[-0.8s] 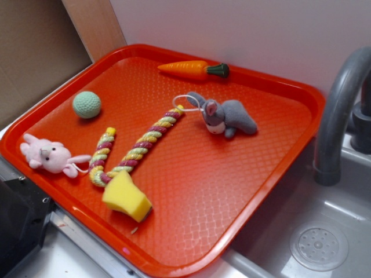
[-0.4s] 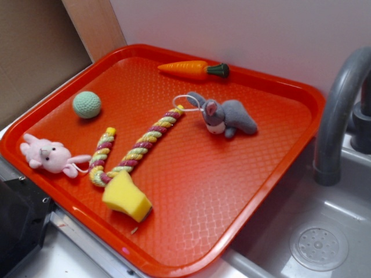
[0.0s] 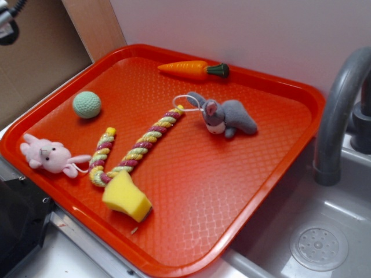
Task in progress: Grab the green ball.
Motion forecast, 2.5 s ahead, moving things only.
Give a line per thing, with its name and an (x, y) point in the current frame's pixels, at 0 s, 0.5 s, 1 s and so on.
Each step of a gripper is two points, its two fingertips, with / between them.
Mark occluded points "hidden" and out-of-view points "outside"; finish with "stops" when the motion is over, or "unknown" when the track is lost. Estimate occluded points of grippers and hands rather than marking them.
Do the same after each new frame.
green dimpled ball: (87, 105) (87, 105) (86, 106) (85, 107) (82, 83) (106, 53)
black robot gripper: outside outside (74, 109)/(72, 76) (82, 133)/(88, 100) (88, 102)/(74, 78) (117, 70)/(89, 50)

